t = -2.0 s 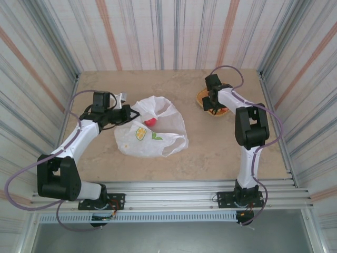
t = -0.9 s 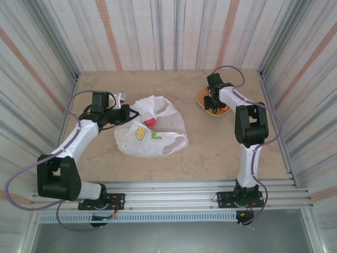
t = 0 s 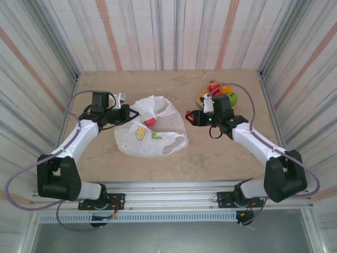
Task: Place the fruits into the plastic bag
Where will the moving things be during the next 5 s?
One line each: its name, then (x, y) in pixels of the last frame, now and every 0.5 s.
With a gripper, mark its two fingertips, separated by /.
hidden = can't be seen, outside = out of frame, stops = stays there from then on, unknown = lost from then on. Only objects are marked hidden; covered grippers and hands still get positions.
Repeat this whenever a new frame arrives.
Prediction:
white plastic bag: (151, 128) (148, 128) (146, 127) (143, 126) (144, 127) stops
red and yellow strawberry: (191, 115) (176, 119) (160, 122) (145, 126) (149, 126) (153, 126) stops
robot's right gripper: (186, 117)/(195, 117) (165, 131)/(172, 128) (150, 129)/(158, 126) (139, 126)/(149, 123) (141, 129)/(153, 127) (150, 128)/(162, 125) (165, 121)/(177, 119) (204, 101)/(220, 103) (217, 106)/(233, 107) (219, 108)/(230, 107) (220, 107)/(229, 106)

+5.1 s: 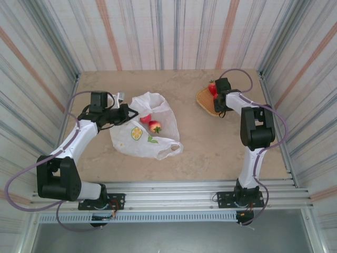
robot's right gripper: (220, 108)/(229, 107) (220, 108)/(228, 107) (219, 109)/(226, 108) (200, 112)/(207, 112) (164, 127)/(170, 125) (152, 123)/(157, 121) (146, 120)/(152, 119) (140, 121)/(147, 120) (133, 129)/(141, 127) (142, 126)/(153, 123) (154, 126)/(167, 123)

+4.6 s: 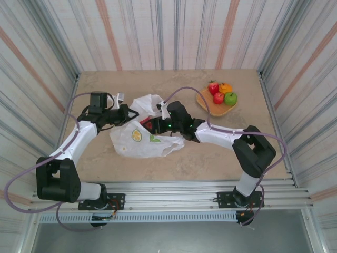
robot's right gripper: (144, 125)/(155, 122) (156, 122)/(168, 120) (159, 105)/(172, 106) (155, 117)/(166, 107) (198, 91)/(217, 90) (228, 93)/(245, 98) (225, 96)/(240, 98) (225, 97)/(238, 99) (225, 97)/(237, 98) (228, 97)/(240, 99) (201, 107)/(211, 109)

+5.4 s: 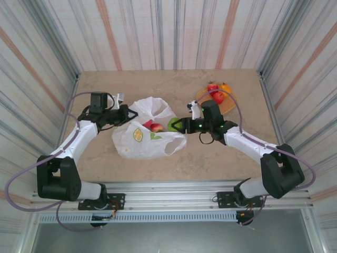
white plastic bag: (148, 130) (146, 131) (144, 131) (141, 131) (142, 131) (142, 131) (143, 131) (145, 126) (148, 120) (147, 123) (149, 125)
green apple: (174, 125) (157, 136) hidden hidden hidden hidden hidden hidden (152, 131) (148, 132) (148, 132)
pinkish red fruit: (147, 124) (147, 123) (146, 123) (144, 121) (144, 120) (144, 120) (144, 120) (149, 118) (155, 115) (151, 117) (150, 118)
robot's left gripper: (137, 114)/(137, 114) (139, 115)/(139, 115) (141, 116)/(141, 116) (141, 116)/(141, 116) (141, 116)/(141, 115) (140, 115)/(140, 115) (140, 115)/(140, 115) (136, 113)/(136, 113) (130, 107)/(130, 107) (135, 113)/(135, 113) (135, 114)/(136, 114)
robot's right gripper: (172, 126)/(180, 124) (153, 139)/(161, 136) (140, 140)/(147, 136) (134, 139)/(143, 136) (139, 141)/(149, 137) (160, 138)/(174, 133) (172, 141)/(182, 140) (172, 131)/(172, 131) (170, 127)/(170, 127) (177, 125)/(185, 125) (210, 101)/(226, 104)

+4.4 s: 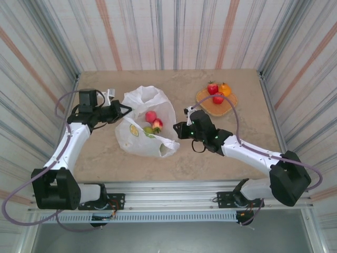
red apple: (219, 98) hidden hidden (219, 98) (218, 98) (219, 104) (191, 118) (164, 130) hidden hidden hidden
robot's left gripper: (131, 110)/(131, 110) (135, 113)/(135, 113) stops
robot's right gripper: (174, 127)/(176, 127) (197, 108)/(212, 109) (213, 99)/(229, 102) (213, 99)/(226, 100) (214, 98)/(224, 98) (215, 103)/(224, 104) (186, 122)/(194, 120) (161, 133)/(167, 129) (141, 128)/(148, 124) (137, 131)/(148, 126) (141, 131)/(153, 125)

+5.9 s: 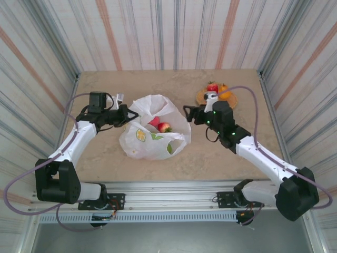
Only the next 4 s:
robot's right gripper: (184, 107)/(200, 106) (215, 95)/(233, 98) (218, 90)/(234, 92) (218, 92)/(233, 92) (218, 92)/(232, 92) (218, 91)/(230, 91) (219, 91)/(231, 91) (219, 93)/(230, 93) (220, 89)/(232, 89)

